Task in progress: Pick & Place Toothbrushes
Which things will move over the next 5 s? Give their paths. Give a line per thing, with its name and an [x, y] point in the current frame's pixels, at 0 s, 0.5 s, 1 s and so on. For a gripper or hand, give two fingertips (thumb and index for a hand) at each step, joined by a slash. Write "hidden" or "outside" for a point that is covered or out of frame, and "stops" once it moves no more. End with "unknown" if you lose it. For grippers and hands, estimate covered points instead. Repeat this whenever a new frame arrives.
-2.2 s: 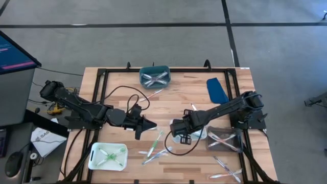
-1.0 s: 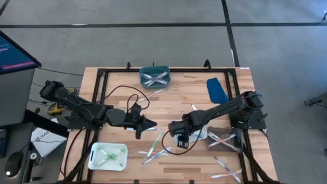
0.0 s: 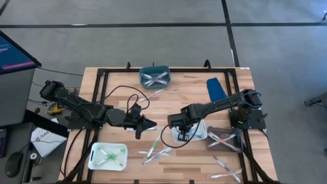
white plastic basket: [189, 130] [189, 130] [189, 130] [189, 129] [189, 131] [189, 134] [189, 138] stops
wrapped blue toothbrush: [189, 132] [189, 132] [189, 132] [189, 132] [189, 133] [189, 136] [188, 139] stops
wrapped light blue toothbrush: [188, 132] [188, 132] [188, 132] [188, 132] [188, 133] [188, 136] [188, 140] stops
robot's left gripper: [157, 124]/[157, 124] [157, 124]/[157, 124] [156, 125]/[156, 125] [157, 125]/[157, 125] [156, 125]/[156, 125] [156, 125]/[156, 125] [156, 125]/[156, 125] [156, 125]/[156, 125] [159, 114]/[159, 114] [159, 110]/[159, 110] [148, 119]/[148, 119]
robot's right gripper: [182, 129]/[182, 128] [183, 131]/[183, 131] [179, 135]/[179, 135] [185, 113]/[185, 113] [189, 115]/[189, 115] [191, 126]/[191, 126] [189, 119]/[189, 119] [199, 107]/[199, 107] [190, 105]/[190, 105] [189, 109]/[189, 109] [185, 108]/[185, 108]

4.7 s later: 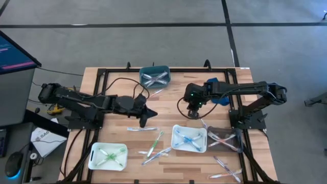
human hand: outside outside outside outside [308, 35]/[307, 38] [299, 28]/[297, 33] outside outside outside outside outside
robot's left gripper: [157, 114]/[157, 114] [145, 121]/[145, 121] [142, 126]/[142, 126] [146, 130]/[146, 130] [149, 137]/[149, 137] [151, 128]/[151, 128] [143, 131]/[144, 134] [139, 126]/[140, 133] [139, 127]/[140, 133] [140, 131]/[141, 135] [141, 133]/[141, 134]
robot's right gripper: [187, 109]/[187, 109] [183, 107]/[183, 107] [183, 108]/[183, 108] [183, 110]/[183, 110] [183, 110]/[183, 110] [183, 110]/[183, 110] [183, 110]/[183, 110] [181, 109]/[181, 109] [178, 111]/[178, 111] [177, 112]/[177, 111] [175, 114]/[176, 113]

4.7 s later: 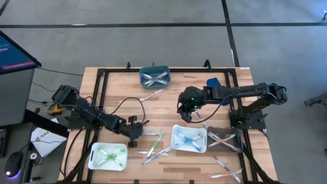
wrapped blue toothbrush: [144, 133] [150, 128] [156, 122] [162, 117] [165, 115] [165, 115] [165, 116] [177, 128] [187, 139] [188, 142] [187, 142]
robot's left gripper: [140, 133]/[140, 134] [141, 132]/[141, 132] [154, 124]/[154, 124] [161, 117]/[161, 117] [161, 117]/[161, 117] [161, 117]/[162, 117] [162, 115]/[163, 117] [161, 105]/[163, 110] stops
robot's right gripper: [177, 112]/[177, 111] [174, 115]/[174, 114] [172, 117]/[172, 110] [172, 117]/[172, 110] [172, 117]/[172, 112] [171, 115]/[172, 113] [173, 115]/[173, 114] [183, 127]/[183, 126] [198, 132]/[198, 131] [194, 139]/[194, 138] [193, 138]/[193, 136]

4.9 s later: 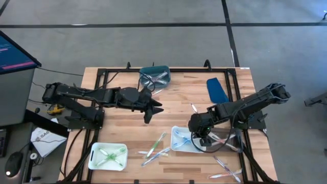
robot's right gripper: [194, 138]/[193, 137] [195, 136]/[195, 135] [197, 136]/[197, 133] [197, 139]/[197, 131] [196, 135]/[197, 129] [200, 134]/[200, 134] [201, 134]/[201, 134] [199, 135]/[199, 135] [199, 141]/[199, 141] [197, 139]/[197, 139] [197, 139]/[197, 139]

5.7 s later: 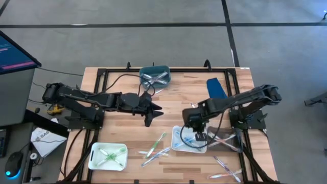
wrapped purple toothbrush: [199, 116] [199, 116] [199, 116] [199, 116] [199, 116] [199, 116] [200, 116] [201, 117] [199, 117] [189, 110] [181, 105]
robot's left gripper: [162, 108]/[163, 113] [162, 104]/[163, 108] [157, 99]/[159, 102] [157, 103]/[159, 107] [157, 101]/[159, 105] [157, 100]/[158, 104] stops
robot's right gripper: [193, 131]/[193, 131] [190, 114]/[190, 114] [191, 101]/[192, 100] [197, 107]/[202, 103] [198, 115]/[202, 111] [199, 118]/[204, 115] [200, 117]/[204, 115] [202, 118]/[203, 117] [202, 120]/[202, 120] [190, 110]/[190, 110] [183, 105]/[183, 105]

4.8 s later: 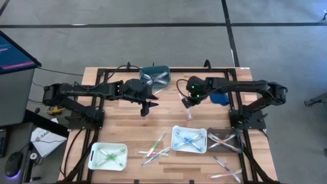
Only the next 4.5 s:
wrapped purple toothbrush: [185, 106] [176, 104] [171, 102] [170, 101] [170, 100] [168, 98] [167, 99] [162, 101] [153, 84] [157, 77]
robot's left gripper: [158, 100]/[158, 105] [163, 99]/[162, 105] [168, 97]/[167, 106] [168, 92]/[168, 101] [169, 91]/[168, 99] [169, 93]/[168, 99] [168, 96]/[168, 96] [164, 102]/[164, 102] [152, 87]/[152, 87] [158, 77]/[158, 77]
robot's right gripper: [186, 106]/[186, 106] [177, 105]/[177, 105] [172, 101]/[172, 101] [171, 101]/[171, 101] [171, 100]/[171, 100] [170, 99]/[170, 99] [168, 96]/[168, 96] [167, 88]/[169, 89] [170, 87]/[171, 87] [176, 91]/[176, 90]

